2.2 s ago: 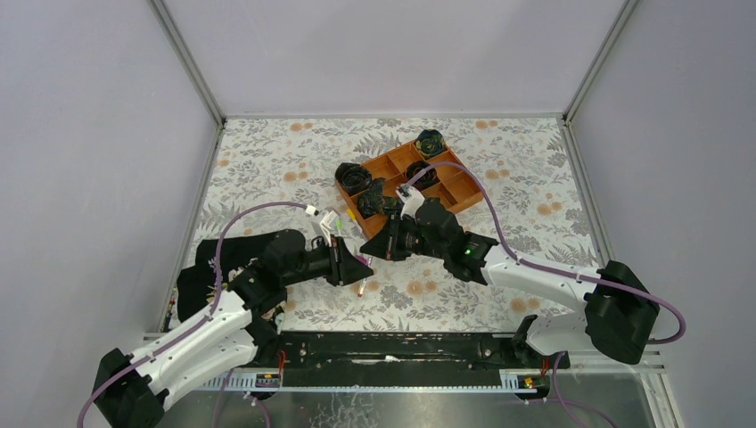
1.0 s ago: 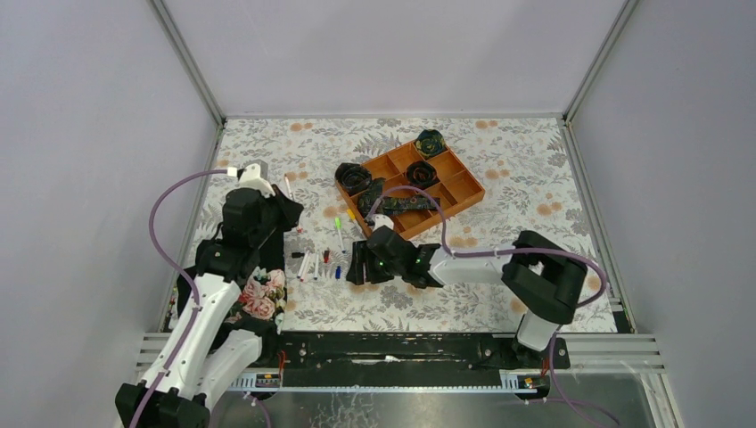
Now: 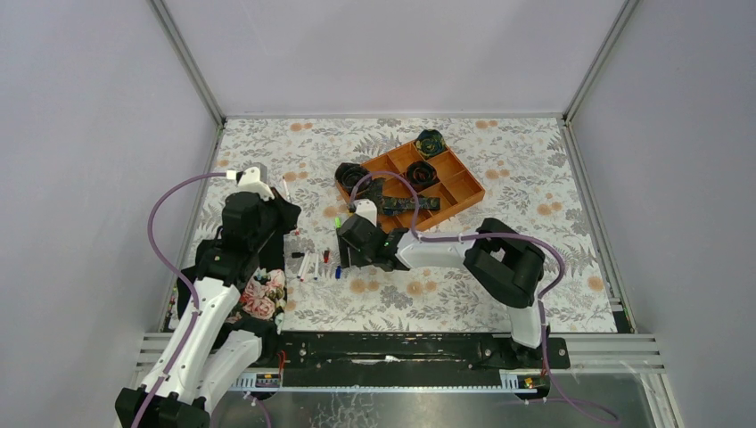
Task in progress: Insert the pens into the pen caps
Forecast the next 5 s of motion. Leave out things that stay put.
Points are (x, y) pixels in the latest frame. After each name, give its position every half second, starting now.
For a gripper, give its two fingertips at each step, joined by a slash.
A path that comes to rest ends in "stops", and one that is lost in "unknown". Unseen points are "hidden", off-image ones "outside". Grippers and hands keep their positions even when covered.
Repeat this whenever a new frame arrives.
white pen with magenta tip: (289, 200) (289, 200) (293, 202) (332, 217) (348, 230) stops
magenta pen cap: hidden hidden hidden (369, 203) (356, 188) stops
robot's left gripper: (297, 207)/(298, 207) (297, 207)/(298, 207) (303, 209)/(304, 209) (344, 223)/(344, 223) (360, 234)/(360, 234) stops
robot's right gripper: (344, 257)/(366, 253) (357, 250)/(368, 248) (363, 247)/(363, 247) (377, 204)/(377, 204) (356, 176)/(356, 176) stops

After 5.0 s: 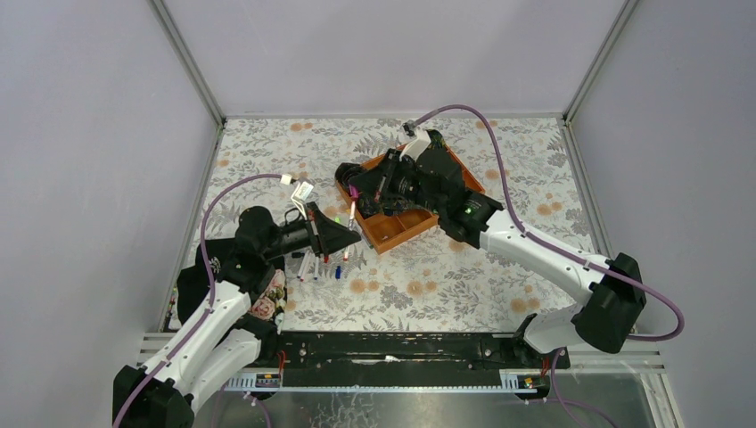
white pen with magenta tip: (348, 231) (348, 232) (348, 236) (347, 242) (347, 248) (336, 236) (339, 249) (369, 251) stops
magenta pen cap: (353, 192) (352, 199) (351, 208) (350, 218) (348, 224) (334, 213) (336, 230) (357, 233) stops
white pen with blue tip: (317, 266) (317, 266) (317, 266) (317, 266) (317, 266) (317, 266) (317, 266) (317, 266) (317, 266) (323, 264) (345, 258)
robot's left gripper: (361, 234)/(361, 235) (360, 235)/(361, 235) (360, 239)/(360, 240) (359, 243)/(359, 243) (359, 249)/(359, 249) (345, 240)/(346, 240) (345, 253)/(349, 252) (323, 238)/(333, 234) (313, 264)/(317, 262) (317, 268)/(318, 268) (344, 259)/(344, 259)
robot's right gripper: (354, 180)/(354, 180) (350, 187)/(350, 187) (353, 198)/(353, 198) (351, 209)/(351, 209) (349, 217)/(349, 217) (357, 240)/(379, 232) (378, 237)/(403, 231) (370, 250)/(393, 244) (364, 253)/(387, 246) (363, 251)/(385, 245) (362, 244)/(384, 240)

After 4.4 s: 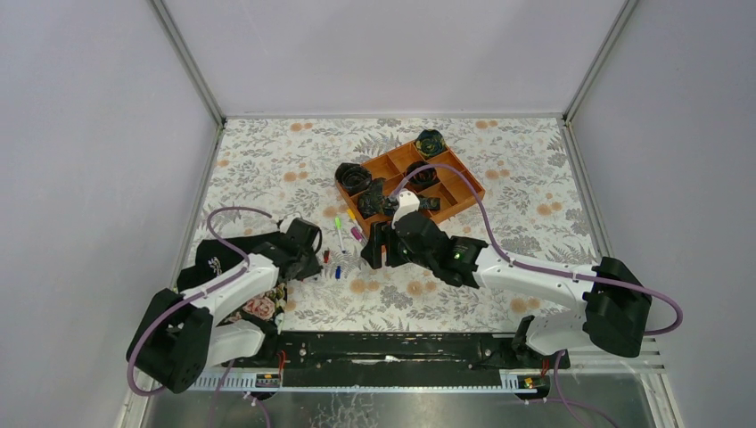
white pen with blue tip: (317, 266) (339, 260) (357, 259) (367, 263) (366, 260) (323, 227) (293, 205) stops
robot's left gripper: (314, 270)/(317, 269) (330, 265)/(330, 265) (365, 261)/(365, 261) (370, 263)/(372, 264) (373, 261)/(373, 262) (311, 217)/(311, 217) (300, 205)/(300, 205) stops
robot's right gripper: (363, 251)/(385, 245) (361, 251)/(383, 245) (356, 241)/(375, 238) (363, 242)/(363, 242) (359, 243)/(362, 242) (345, 267)/(360, 261) (330, 272)/(344, 265) (318, 280)/(331, 272) (322, 281)/(339, 271) (333, 276)/(355, 266) (342, 271)/(364, 261)

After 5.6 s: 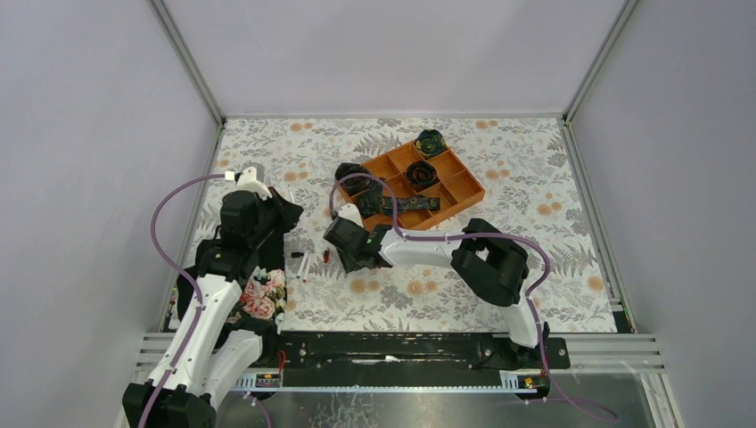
white pen with blue tip: (293, 207) (293, 207) (293, 207) (293, 207) (295, 207) (299, 209) (346, 229) (364, 242) stops
blue pen cap: hidden hidden hidden hidden (382, 287) (385, 286) (386, 237) (371, 205) stops
robot's left gripper: (301, 207)/(301, 207) (301, 207)/(301, 207) (301, 207)/(301, 207) (301, 207)/(301, 207) (302, 208)/(302, 208) (304, 209)/(304, 208) (362, 234)/(363, 234) (374, 247)/(374, 247) stops
robot's right gripper: (350, 262)/(361, 257) (365, 277)/(373, 270) (378, 291)/(396, 279) (377, 286)/(391, 283) (376, 281)/(385, 279) (383, 278)/(386, 277) (386, 235)/(389, 235) (371, 190)/(373, 190) (370, 194)/(373, 194) stops

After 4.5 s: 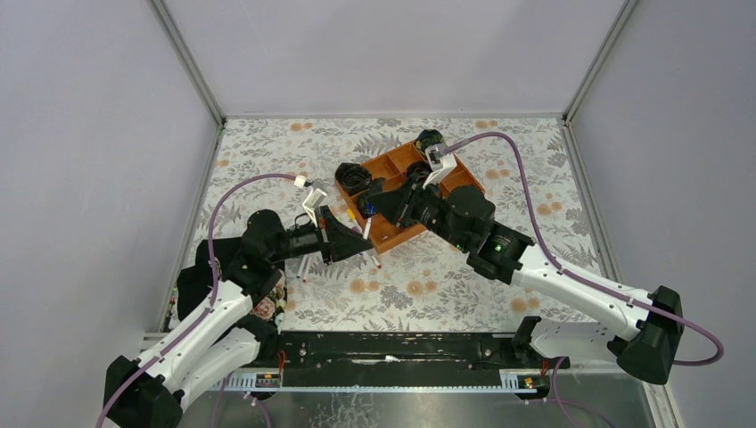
white pen with blue tip: (365, 238) (365, 238) (365, 238) (365, 238) (365, 238) (365, 238) (365, 239) (365, 241) (364, 244) (361, 249) (355, 253)
blue pen cap: (371, 208) (371, 210) (370, 213) (370, 213) (370, 212) (370, 212) (370, 216) (369, 220) (367, 222) (365, 228) (358, 233)
robot's left gripper: (373, 243)/(373, 243) (373, 243)/(373, 243) (373, 242)/(373, 242) (373, 242)/(373, 242) (373, 242)/(373, 242) (373, 242)/(373, 242) (373, 242)/(373, 242) (372, 244)/(372, 244) (372, 245)/(373, 245) (369, 251)/(369, 251) (365, 257)/(365, 257)
robot's right gripper: (370, 196)/(373, 196) (369, 198)/(371, 197) (367, 200)/(370, 199) (368, 198)/(370, 198) (369, 197)/(371, 196) (369, 198)/(371, 197) (368, 201)/(371, 200) (369, 209)/(371, 209) (367, 212)/(369, 212) (364, 221)/(365, 221) (363, 228)/(365, 228)

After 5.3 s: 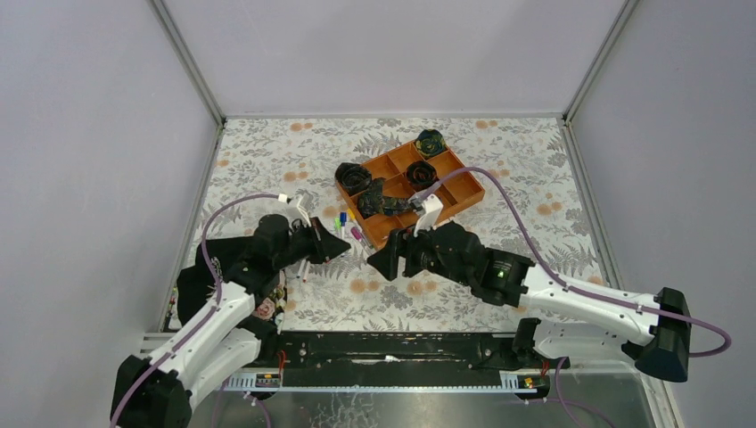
white pen with blue tip: (343, 238) (346, 256) (354, 261) stops
blue pen cap: (343, 219) (345, 241) (354, 247) (356, 248) (356, 248) (356, 248) (356, 248) hidden hidden hidden hidden
white pen with dark tip: (302, 265) (302, 265) (302, 265) (302, 265) (302, 265) (307, 263) hidden (362, 249) (371, 260) (361, 254) (333, 235)
white pen with red tip: (307, 268) (307, 268) (307, 268) (307, 268) (307, 268) (313, 268) (321, 268) stops
robot's left gripper: (350, 244)/(350, 244) (346, 260)/(351, 259) (312, 242)/(319, 239) (300, 258)/(304, 256) (300, 261)/(303, 260) (302, 264)/(305, 262) (316, 262)/(316, 262) (370, 249)/(371, 249) (379, 261)/(379, 261) stops
robot's right gripper: (369, 258)/(390, 247) (388, 256)/(411, 249) (392, 255)/(415, 248) (390, 254)/(412, 248) (391, 255)/(413, 249) (392, 256)/(414, 250) (391, 255)/(413, 250) (374, 255)/(395, 249) (372, 248)/(382, 246) (377, 244)/(377, 244) (372, 245)/(372, 245)

